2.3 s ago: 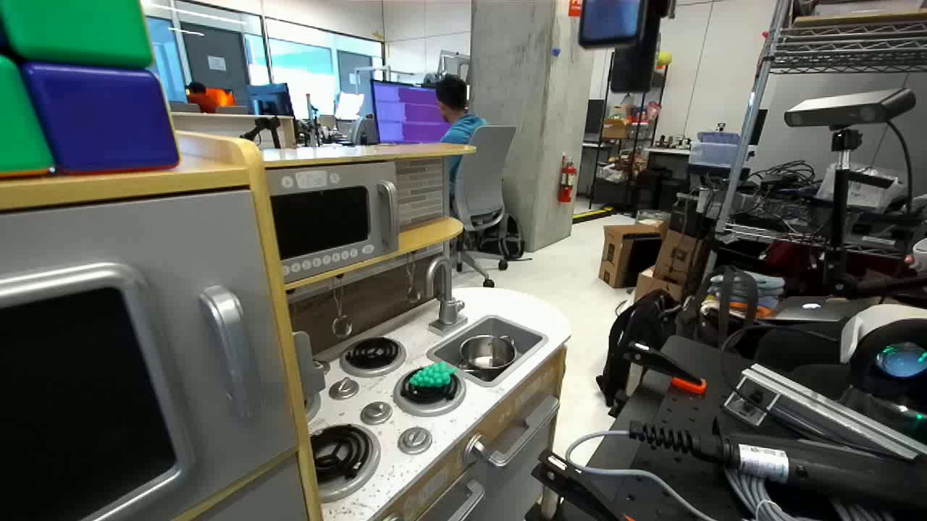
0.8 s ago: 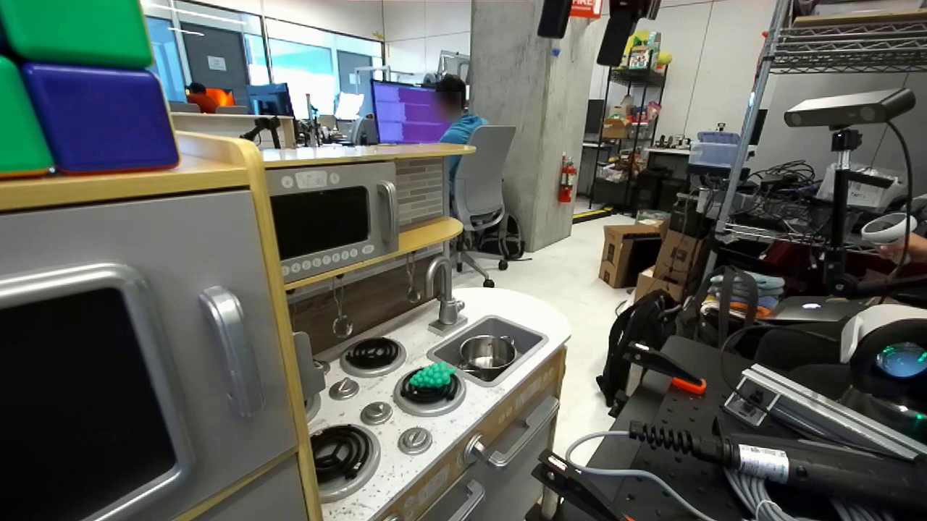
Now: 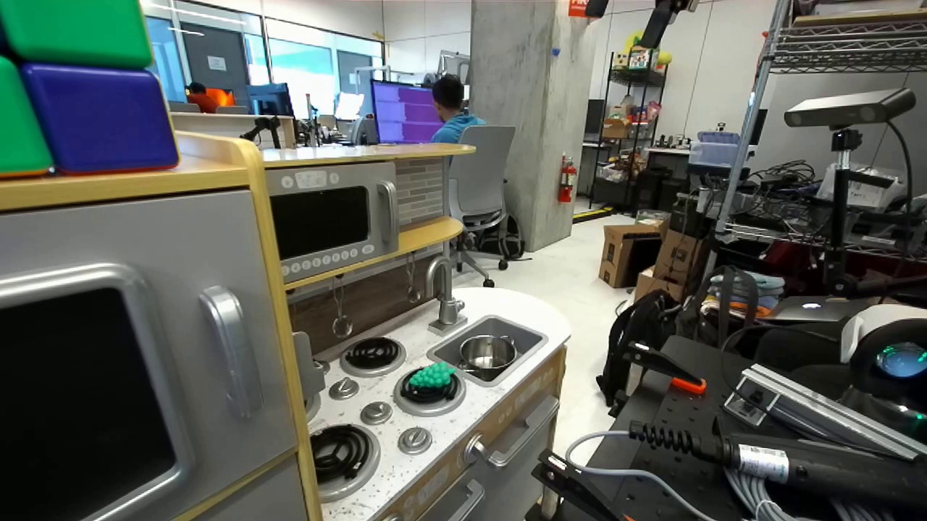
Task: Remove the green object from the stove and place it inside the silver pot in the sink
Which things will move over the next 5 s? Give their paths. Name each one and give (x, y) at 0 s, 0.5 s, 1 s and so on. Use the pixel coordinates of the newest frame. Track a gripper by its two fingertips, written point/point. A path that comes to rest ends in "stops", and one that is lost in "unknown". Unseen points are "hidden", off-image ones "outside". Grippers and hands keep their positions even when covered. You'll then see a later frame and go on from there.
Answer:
gripper: (647, 50)/(599, 23) (654, 74)/(640, 47) (665, 85)/(683, 58) (650, 81)/(652, 62) (598, 97)/(585, 87) (548, 136)/(525, 123) (538, 146)/(515, 136) (550, 161)/(552, 158) (547, 162)/(559, 162) (517, 181)/(515, 187) (500, 215)/(493, 227)

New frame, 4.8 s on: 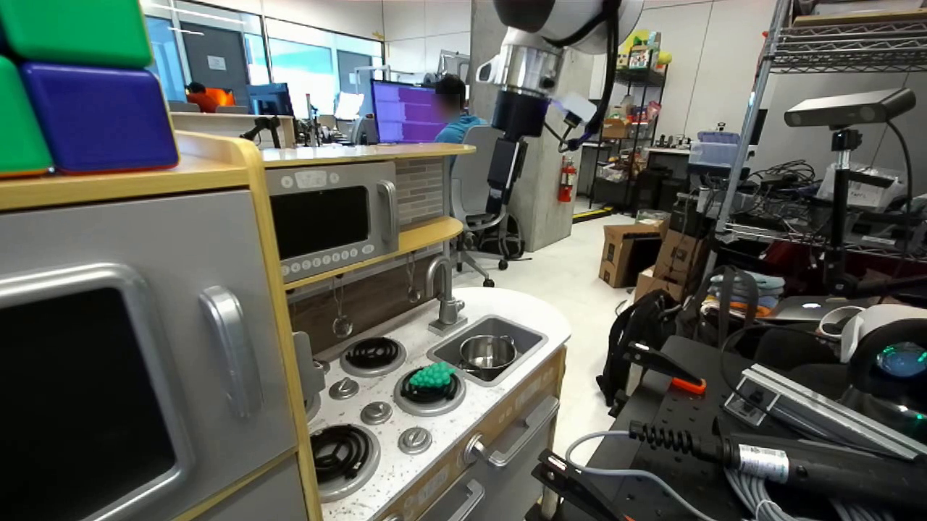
gripper: (503, 204)/(494, 214) (502, 227)/(499, 241) (498, 226)/(495, 240) (490, 261)/(486, 278) (469, 306)/(455, 328) (451, 320)/(438, 348) (456, 315)/(456, 344) (455, 315)/(460, 343) (451, 323)/(456, 351) (449, 335)/(453, 364) (446, 337)/(447, 367)

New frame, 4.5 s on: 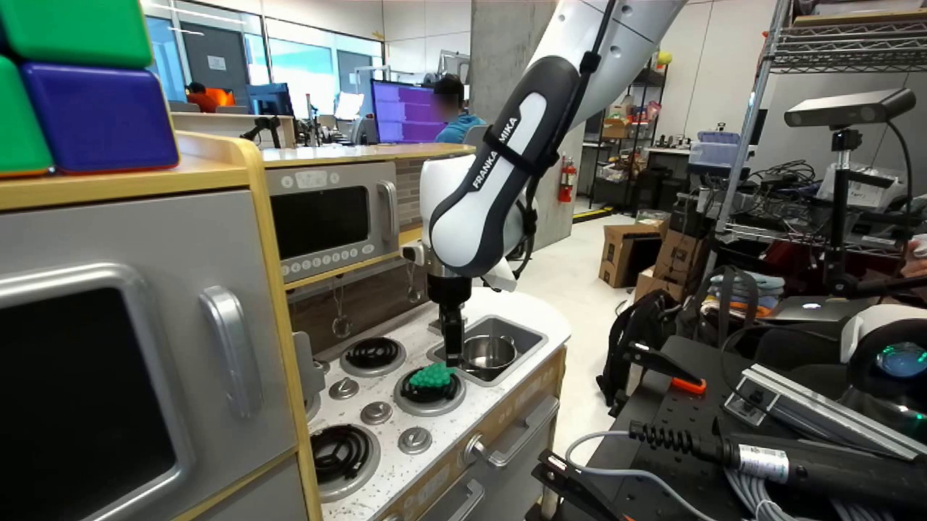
green toy grapes: (430, 376) (430, 376) (430, 376) (430, 375) (428, 372) (441, 362) (481, 342) (499, 331) (492, 333) (489, 345) (486, 357)
gripper: (449, 335)/(453, 364) (445, 337)/(446, 367) (434, 348)/(432, 380) (445, 352)/(440, 383) (442, 365)/(439, 384) (448, 355)/(444, 370) (500, 329)/(493, 340) (517, 331)/(508, 341) (505, 330)/(493, 340) (507, 329)/(484, 345) (504, 319)/(479, 338)

